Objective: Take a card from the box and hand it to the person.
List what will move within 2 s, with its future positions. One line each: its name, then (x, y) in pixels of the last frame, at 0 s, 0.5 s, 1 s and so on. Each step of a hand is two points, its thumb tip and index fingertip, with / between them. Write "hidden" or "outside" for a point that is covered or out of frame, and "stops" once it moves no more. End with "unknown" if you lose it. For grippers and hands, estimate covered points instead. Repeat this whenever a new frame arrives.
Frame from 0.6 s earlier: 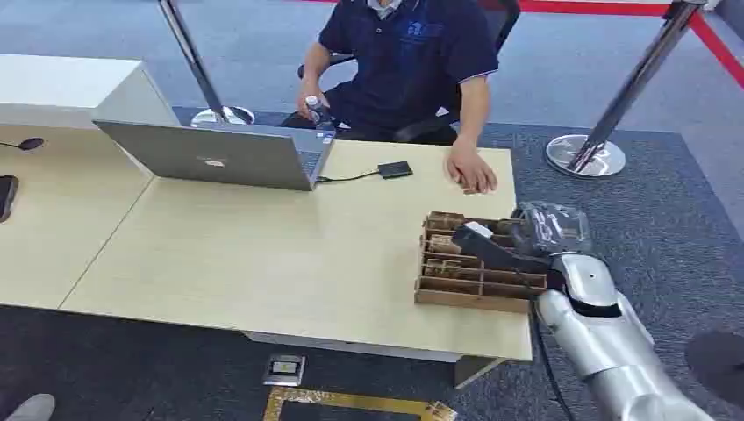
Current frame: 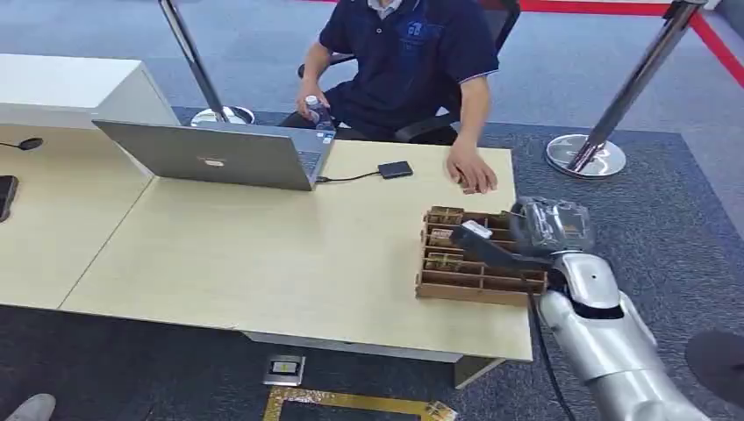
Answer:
small tan card: (511, 217) (514, 207) (442, 163) (376, 153) (365, 160)
robot hand: (513, 222)/(515, 207) (511, 210)/(515, 197) (442, 167)/(450, 150) (378, 157)/(376, 140) (366, 164)/(362, 149)
human hand on the right: (455, 180)/(471, 191) (451, 179)/(465, 192) (436, 166)/(440, 176) (378, 134)/(353, 131) (358, 156)/(342, 164)

